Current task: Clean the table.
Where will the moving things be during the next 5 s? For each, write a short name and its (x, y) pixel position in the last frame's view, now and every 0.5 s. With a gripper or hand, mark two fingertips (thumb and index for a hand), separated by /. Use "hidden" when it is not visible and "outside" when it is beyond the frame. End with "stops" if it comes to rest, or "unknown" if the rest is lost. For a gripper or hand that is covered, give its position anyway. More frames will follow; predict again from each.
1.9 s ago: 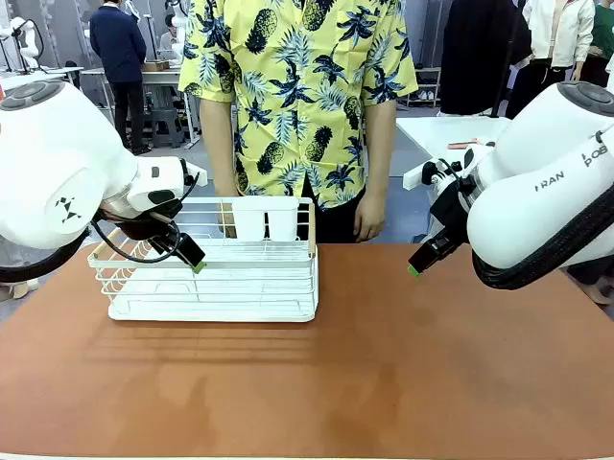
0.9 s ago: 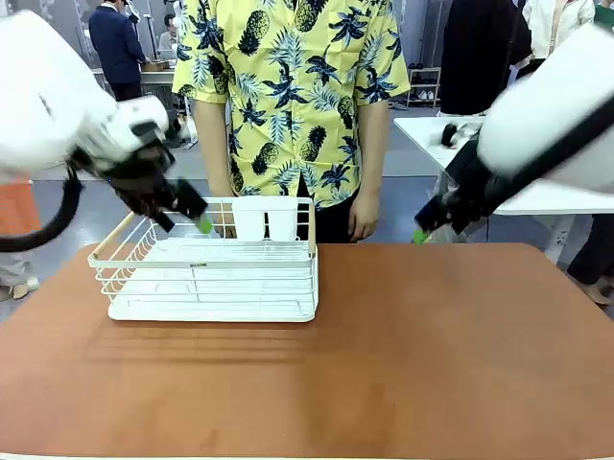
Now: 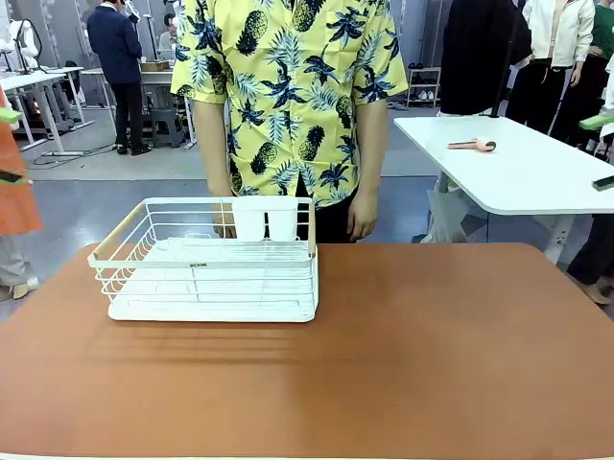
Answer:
pink lint roller: (474, 145) (474, 145) (474, 145) (474, 145) (474, 145) (474, 145) (474, 145) (474, 145) (487, 131) (493, 113) (320, 132)
hand on the left: (235, 230)/(230, 239) (234, 230)/(230, 239) (234, 230)/(230, 239) (234, 230)/(230, 239) (233, 231)/(228, 240) (235, 234)/(229, 243) (277, 229)/(271, 240) (354, 213)/(347, 223) (387, 206)/(379, 218) (347, 201)/(345, 214) (318, 123)/(317, 138)
hand on the right: (348, 231)/(350, 241) (347, 231)/(349, 241) (346, 231)/(348, 240) (346, 231)/(348, 239) (343, 231)/(346, 240) (363, 212)/(367, 222) (407, 165)/(414, 172) (440, 142)/(451, 145) (472, 121)/(485, 126) (499, 109)/(509, 115) (318, 112)/(316, 128)
robot's left gripper: (23, 123)/(27, 179) outside outside outside outside stops
robot's right gripper: (593, 183)/(584, 127) outside outside outside outside stops

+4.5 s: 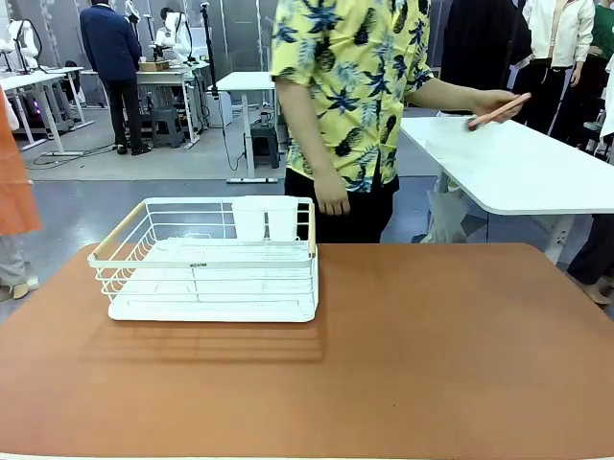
pink lint roller: (493, 113) (320, 132) (184, 158) (156, 172) (144, 179) (134, 181) stops
hand on the left: (347, 201)/(345, 214) (318, 123)/(317, 138) (178, 149)/(185, 165) (149, 163)/(155, 179) (138, 170)/(144, 185) (128, 172)/(135, 188) stops
hand on the right: (499, 109)/(509, 115) (318, 112)/(316, 128) (370, 195)/(372, 205) (395, 223)/(397, 231) (386, 230)/(388, 237) (371, 231)/(373, 239) stops
robot's left gripper: outside outside outside outside outside outside outside outside outside (32, 121)/(13, 182) (73, 143)/(51, 199)

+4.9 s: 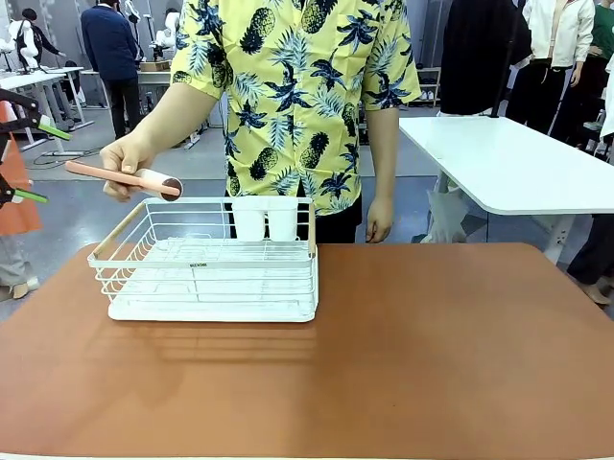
hand on the left: (128, 172)/(135, 188) (129, 173)/(137, 189) (130, 176)/(138, 193) (131, 179)/(138, 195) (131, 179)/(138, 195) (126, 177)/(135, 199) (120, 174)/(132, 202) (105, 164)/(119, 197) (162, 198)/(165, 216) (186, 222)/(185, 233) (157, 225)/(152, 243)
hand on the right: (368, 235)/(372, 243) (369, 235)/(372, 243) (369, 234)/(372, 243) (369, 234)/(372, 242) (367, 233)/(370, 241) (367, 233)/(370, 241) (367, 233)/(370, 241) (366, 233)/(368, 241) (359, 234)/(362, 242) (351, 234)/(353, 241) (324, 231)/(335, 249)
robot's left gripper: (69, 141)/(47, 197) (93, 148)/(74, 201) (109, 158)/(91, 210) (110, 154)/(96, 203) (117, 166)/(109, 196) (116, 178)/(115, 182) stops

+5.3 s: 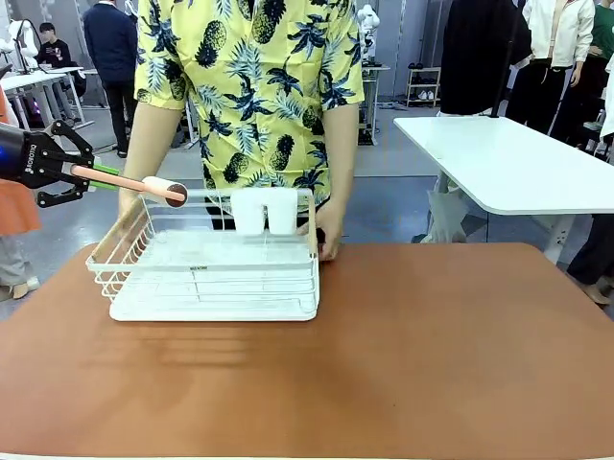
pink lint roller: (139, 186) (143, 186) (141, 187) (141, 187) (141, 187) (140, 191) (138, 197) (133, 205) (114, 219) (111, 227) (110, 234)
white wire dish rack: (213, 258) (287, 223) (350, 209) (349, 198) (313, 178) (298, 167) (302, 164) (306, 161) (309, 163) stops
hand on the left: (137, 226)/(128, 251) (203, 197)/(193, 222) (254, 189)/(249, 213) (252, 182)/(251, 206) (230, 165)/(227, 188) (222, 156)/(218, 177) (227, 153)/(223, 173) (232, 150)/(227, 170) stops
hand on the right: (300, 230)/(320, 257) (366, 194)/(381, 213) (413, 186)/(434, 198) (411, 180)/(430, 193) (378, 162)/(389, 176) (362, 153)/(369, 168) (364, 151)/(369, 167) (365, 151)/(370, 167) stops
robot's left gripper: (117, 175)/(114, 185) (120, 174)/(117, 184) (118, 175)/(115, 185) (118, 175)/(115, 185) (118, 175)/(115, 185) (118, 175)/(115, 185) (119, 180)/(116, 190) (116, 186)/(109, 192) (101, 202)/(92, 203) (103, 205)/(94, 206) (94, 212)/(86, 213)

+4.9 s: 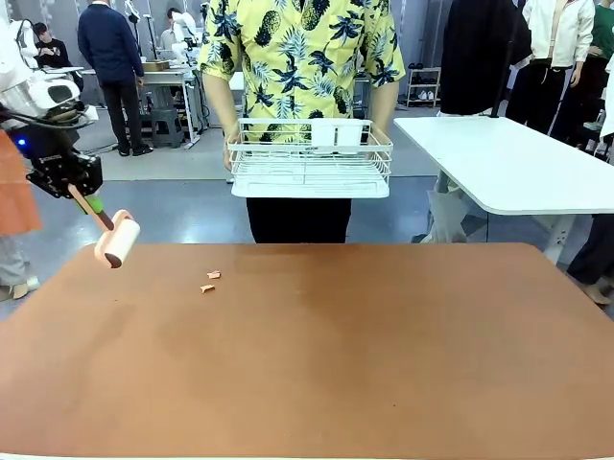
pink lint roller: (108, 231) (116, 246) (123, 262) (130, 271) (133, 271) (138, 271) (155, 271) (168, 276) (187, 277) (208, 277) (233, 280)
pink paper scrap: (214, 275) (214, 275) (214, 275) (214, 275) (214, 275) (214, 275) (214, 275) (214, 275) hidden hidden (252, 261)
pink paper scrap: (207, 288) (207, 288) (207, 288) (207, 288) (207, 288) (207, 288) (207, 288) (207, 288) hidden hidden (250, 275)
robot's left gripper: (98, 210)/(90, 212) (82, 225)/(76, 228) (97, 249)/(92, 254) (113, 254)/(109, 259) (113, 253)/(109, 258) (120, 255)/(116, 260) (137, 254)/(133, 259) (149, 262)/(146, 267) (164, 264)/(161, 269) (189, 265)/(186, 271) (214, 266)/(211, 272)

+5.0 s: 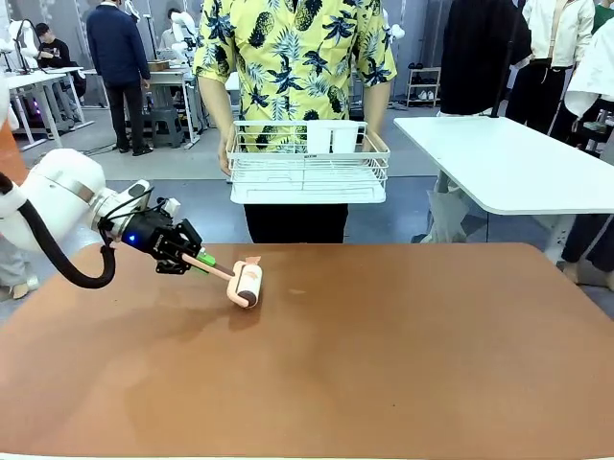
pink lint roller: (233, 280) (235, 255) (200, 241) (140, 234) (102, 225) (104, 227) (110, 229) (119, 233) (128, 237) (134, 249) (140, 258)
pink paper scrap: (252, 261) (256, 234) (223, 221) (168, 215) (133, 211) (135, 212) (139, 215) (147, 220) (154, 225) (159, 238) (166, 247)
pink paper scrap: (250, 275) (253, 250) (221, 237) (164, 231) (126, 226) (128, 227) (133, 230) (140, 234) (148, 239) (153, 251) (160, 261)
robot's left gripper: (214, 266)/(211, 272) (214, 239)/(211, 245) (183, 226)/(179, 232) (107, 212)/(102, 218) (84, 206)/(79, 211) (84, 206)/(79, 211) (89, 209)/(84, 214) (111, 213)/(105, 217) (113, 216)/(109, 221) (119, 231)/(114, 235) (126, 243)/(121, 247)

